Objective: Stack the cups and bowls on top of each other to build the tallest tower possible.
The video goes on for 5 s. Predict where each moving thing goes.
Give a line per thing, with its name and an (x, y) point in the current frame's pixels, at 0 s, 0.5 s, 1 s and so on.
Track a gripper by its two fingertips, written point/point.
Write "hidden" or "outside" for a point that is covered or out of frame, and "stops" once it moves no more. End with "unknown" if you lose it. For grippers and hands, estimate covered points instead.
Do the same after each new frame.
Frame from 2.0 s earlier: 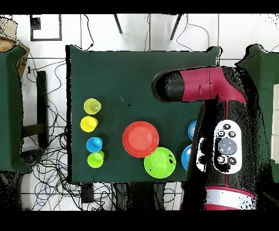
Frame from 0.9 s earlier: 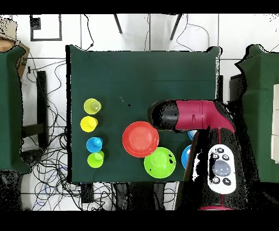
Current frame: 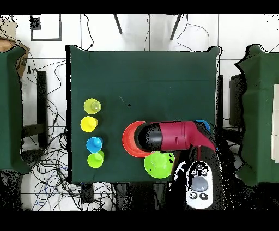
purple cup: hidden hidden (164, 136) (163, 137) (161, 138) hidden hidden hidden hidden (152, 141) (151, 142)
robot gripper: (178, 123)/(180, 137) (168, 129)/(171, 143) (163, 130)/(167, 143) (161, 130)/(164, 144) (158, 131)/(161, 145) (155, 132)/(159, 146) (153, 133)/(157, 146) (151, 133)/(156, 147) (150, 134)/(155, 147) (149, 134)/(154, 148) (147, 135)/(153, 149)

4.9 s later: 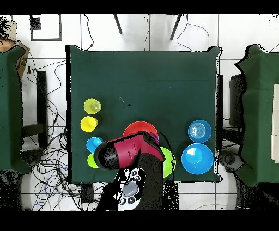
purple cup: (151, 141) (150, 143) (148, 147) (145, 150) (145, 151) (144, 149) (143, 147) hidden hidden hidden hidden
robot gripper: (148, 135)/(153, 148) (146, 137)/(152, 150) (144, 141)/(150, 154) (141, 144)/(147, 157) (141, 145)/(147, 158) (141, 143)/(146, 156) (139, 140)/(143, 153) (136, 137)/(139, 151) (135, 136)/(139, 150) (141, 136)/(145, 150) (143, 136)/(147, 150)

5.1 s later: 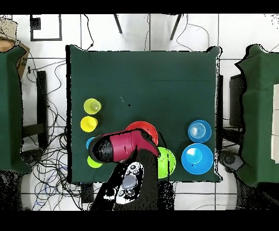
robot gripper: (143, 136)/(147, 150) (143, 136)/(147, 149) (142, 136)/(146, 150) (141, 136)/(145, 150) (139, 137)/(143, 150) (137, 137)/(142, 150) (136, 137)/(142, 150) (136, 137)/(142, 150) (137, 137)/(142, 150) stops

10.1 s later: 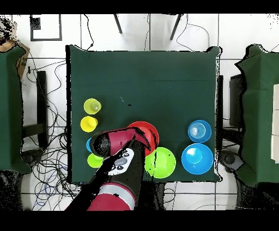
robot gripper: (139, 135)/(142, 149) (139, 135)/(142, 149) (139, 135)/(142, 149) (139, 135)/(142, 149) (138, 133)/(143, 151) (138, 132)/(143, 152) (138, 132)/(143, 152) (137, 131)/(142, 151) (137, 130)/(141, 151) (136, 130)/(140, 150) (137, 128)/(140, 149)

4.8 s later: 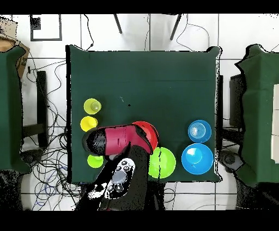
robot gripper: (136, 129)/(139, 150) (140, 126)/(141, 148) (150, 117)/(149, 140) (157, 105)/(154, 129) (159, 102)/(156, 127) (171, 114)/(167, 137) (176, 125)/(173, 146) (176, 130)/(173, 150) (170, 130)/(169, 150) (160, 129)/(160, 149) (150, 128)/(152, 148)

